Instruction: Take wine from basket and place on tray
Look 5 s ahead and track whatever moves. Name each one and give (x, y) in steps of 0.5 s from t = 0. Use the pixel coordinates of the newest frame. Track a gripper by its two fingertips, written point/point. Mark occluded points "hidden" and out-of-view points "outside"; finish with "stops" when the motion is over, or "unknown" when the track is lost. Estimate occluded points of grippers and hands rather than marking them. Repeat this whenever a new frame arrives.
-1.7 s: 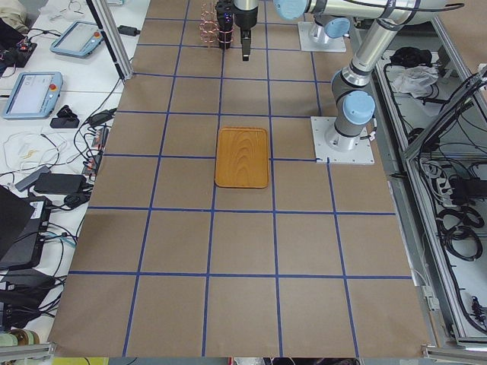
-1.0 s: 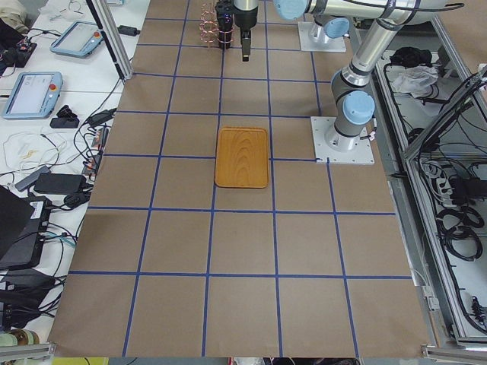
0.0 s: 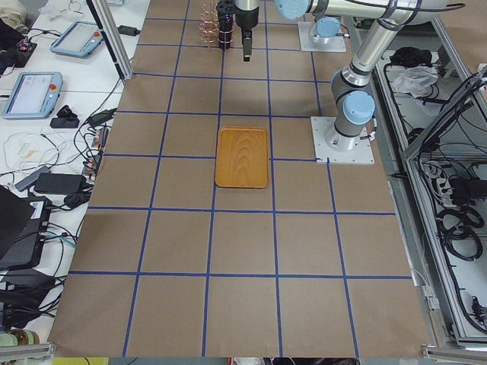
dark wine bottle: (226, 22) (226, 22) (226, 22) (226, 22) (226, 22) (226, 19) (226, 13) (228, 12) (234, 22) (240, 31) (243, 47)
robot's right gripper: outside outside (226, 0)/outside (226, 2)/outside (227, 3)/outside (228, 3)/outside outside outside outside outside (243, 35)/(244, 31)

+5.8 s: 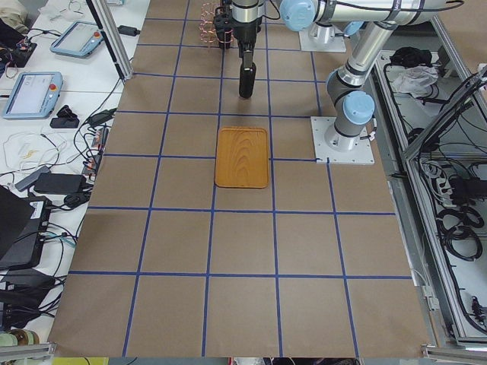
dark wine bottle: (247, 77) (254, 75) (261, 74) stops
robot's left gripper: (246, 75)/(242, 59) (247, 74)/(243, 59) (247, 75)/(243, 60) (246, 76)/(242, 61) (247, 76)/(243, 60) (247, 75)/(243, 59) (247, 72)/(243, 56) (251, 60)/(249, 45) (262, 48)/(261, 34) (267, 52)/(267, 38) (265, 58)/(266, 45)
robot's right gripper: (249, 61)/(251, 57) (254, 62)/(256, 57) (264, 59)/(266, 55) (265, 59)/(266, 54) (265, 59)/(266, 55) (264, 61)/(267, 54) (251, 46)/(253, 35) (238, 1)/outside outside stops

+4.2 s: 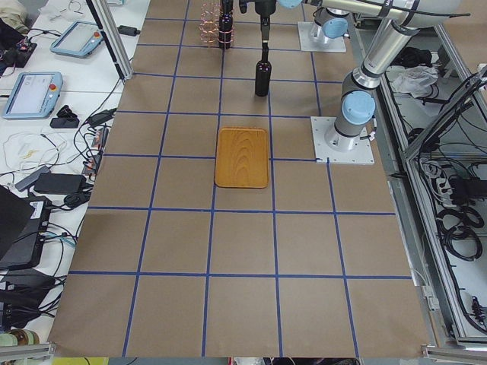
dark wine bottle: (263, 75) (263, 75) (263, 75) (263, 75) (263, 75) (262, 75) (261, 75) (260, 73) (256, 73) (248, 92) (240, 112)
robot's left gripper: (265, 48)/(265, 34) (267, 54)/(267, 40) (264, 59)/(265, 47) (263, 63)/(264, 51) (263, 67)/(265, 56) (263, 65)/(264, 57) (263, 64)/(264, 59) (262, 62)/(263, 57) (255, 59)/(256, 54) (239, 74)/(241, 69) (235, 98)/(237, 92)

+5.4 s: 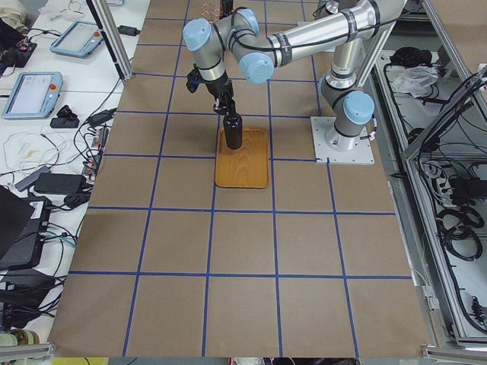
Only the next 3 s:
dark wine bottle: (233, 129) (232, 134) (233, 139) (237, 140) stops
robot's left gripper: (230, 117)/(232, 110) (227, 125)/(230, 119) (229, 128)/(231, 122) (231, 128)/(233, 121) (229, 128)/(233, 114) (228, 116)/(230, 99) (222, 87)/(223, 71)

